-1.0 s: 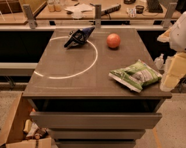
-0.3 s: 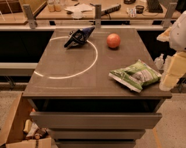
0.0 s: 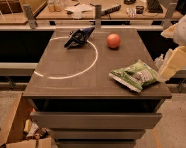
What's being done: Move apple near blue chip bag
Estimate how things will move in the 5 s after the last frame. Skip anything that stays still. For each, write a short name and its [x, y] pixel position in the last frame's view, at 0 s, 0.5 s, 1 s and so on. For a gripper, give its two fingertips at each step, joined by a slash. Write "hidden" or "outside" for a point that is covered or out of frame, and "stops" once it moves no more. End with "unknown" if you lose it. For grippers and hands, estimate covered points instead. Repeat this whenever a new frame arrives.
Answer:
red apple: [114, 41] [114, 41] [114, 41] [114, 41] [114, 41] [114, 41] [114, 41] [114, 41] [113, 40] [109, 37] [102, 34]
robot gripper: [160, 80]/[160, 73] [148, 64]/[150, 58] [143, 58]/[145, 53] [139, 57]/[142, 52] [129, 55]/[132, 49] [120, 53]/[124, 47] [115, 51]/[119, 44] [110, 50]/[114, 41] [109, 47]/[112, 40] [106, 44]/[108, 36] [99, 40]/[102, 32]

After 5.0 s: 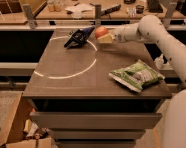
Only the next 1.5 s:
red apple: [102, 34] [95, 35] [91, 39] [89, 39]
robot gripper: [99, 40]/[102, 32] [92, 42]/[95, 34] [88, 45]/[91, 37] [87, 46]/[90, 38]

